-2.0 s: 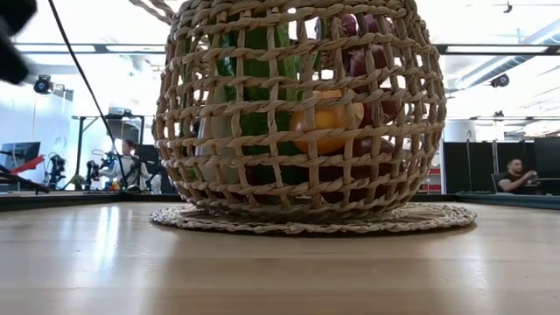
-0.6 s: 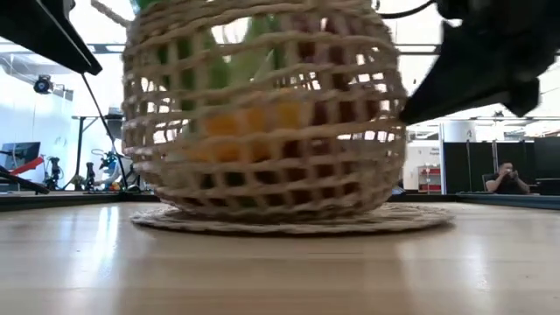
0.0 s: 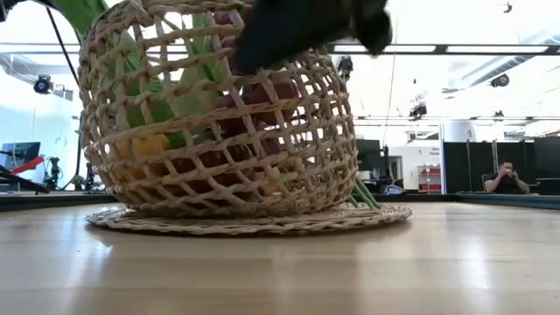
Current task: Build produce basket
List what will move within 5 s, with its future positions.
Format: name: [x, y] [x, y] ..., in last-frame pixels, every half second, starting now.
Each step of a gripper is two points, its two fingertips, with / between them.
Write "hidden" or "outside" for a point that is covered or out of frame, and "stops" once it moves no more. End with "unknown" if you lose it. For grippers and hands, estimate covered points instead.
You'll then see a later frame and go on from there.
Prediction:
woven basket of produce: [217, 107] [219, 107] [219, 107] [177, 105] [124, 103] [92, 101] [92, 101] [100, 104] [121, 110] [191, 125] [200, 125]
round woven mat: [248, 218] [248, 218] [248, 218] [199, 221] [140, 224] [105, 225] [105, 225] [106, 224] [109, 221] [201, 212] [218, 211]
left gripper: outside outside outside outside outside outside outside outside [81, 69]/[90, 60] [252, 59]/[262, 53] outside
right gripper: [231, 63]/[240, 73] [530, 51]/[537, 55] [436, 120]/[443, 123] [345, 130]/[351, 136] [318, 127]/[323, 134] [321, 140]/[326, 145] [284, 130]/[288, 134] [257, 116]/[261, 125] [254, 132]/[258, 141] [362, 109]/[367, 116] [407, 111]/[412, 118]

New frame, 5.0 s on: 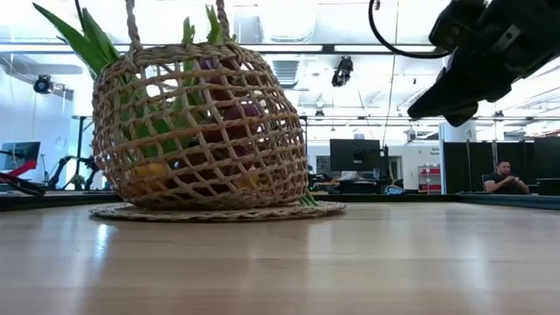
left gripper: outside outside [172, 31]/[179, 25] outside outside outside [166, 18]/[174, 11] [145, 33]/[152, 27] [109, 60]/[115, 53] [107, 84]/[114, 76] [107, 106]/[115, 100]
right gripper: [407, 111]/[412, 118] [403, 106]/[409, 114] [399, 101]/[405, 109] [435, 49]/[441, 56] [464, 8]/[470, 14] [467, 13]/[471, 19] [469, 17]/[473, 24] [465, 23]/[468, 30] [457, 30]/[458, 37] [455, 51]/[458, 57] [461, 56]/[464, 62]

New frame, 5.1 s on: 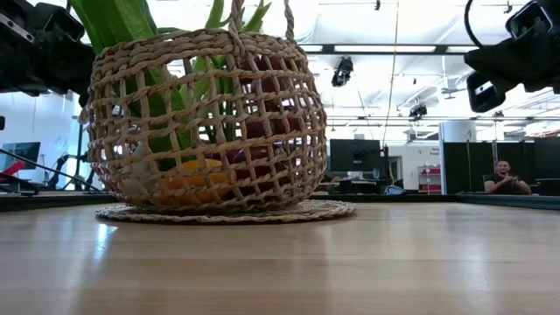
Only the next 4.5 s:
right gripper: [463, 56]/[466, 62] [441, 68]/[443, 75] stops

